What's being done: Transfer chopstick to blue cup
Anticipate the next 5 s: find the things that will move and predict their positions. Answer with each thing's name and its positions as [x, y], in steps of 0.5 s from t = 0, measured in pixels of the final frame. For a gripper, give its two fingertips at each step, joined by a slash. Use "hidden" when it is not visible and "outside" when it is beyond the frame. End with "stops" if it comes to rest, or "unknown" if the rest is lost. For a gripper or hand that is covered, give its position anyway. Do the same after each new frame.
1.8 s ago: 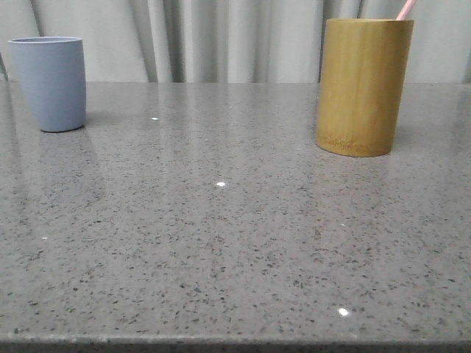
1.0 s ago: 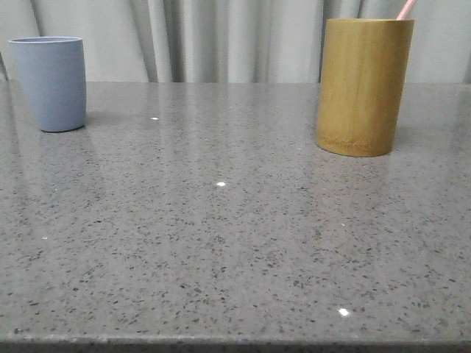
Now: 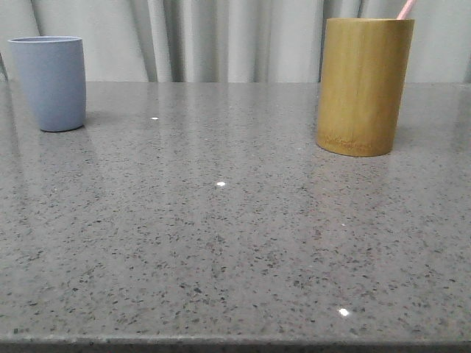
blue cup: [52, 83] [52, 83] [52, 83] [52, 83] [52, 83] [51, 83] [58, 74] [96, 50] [178, 64] [196, 88] [196, 94]
black left gripper: outside outside outside outside outside outside [13, 59]/[51, 49] [57, 39]/[66, 35] [137, 49]/[147, 46] [157, 72]/[167, 69] [154, 83]/[170, 76]

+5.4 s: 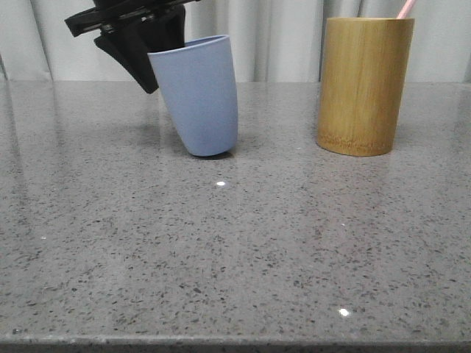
black left gripper: [152, 91]/[175, 81] [155, 86]/[191, 73] [159, 72]/[204, 59] outside outside outside outside outside outside outside outside

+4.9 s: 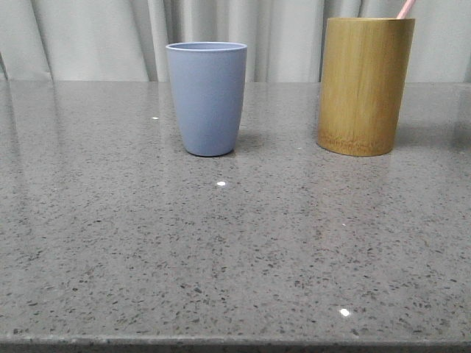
pink chopstick: [386, 46] [383, 45] [383, 43] [367, 17] hidden hidden hidden [216, 33] [205, 38] [196, 43] [196, 43]

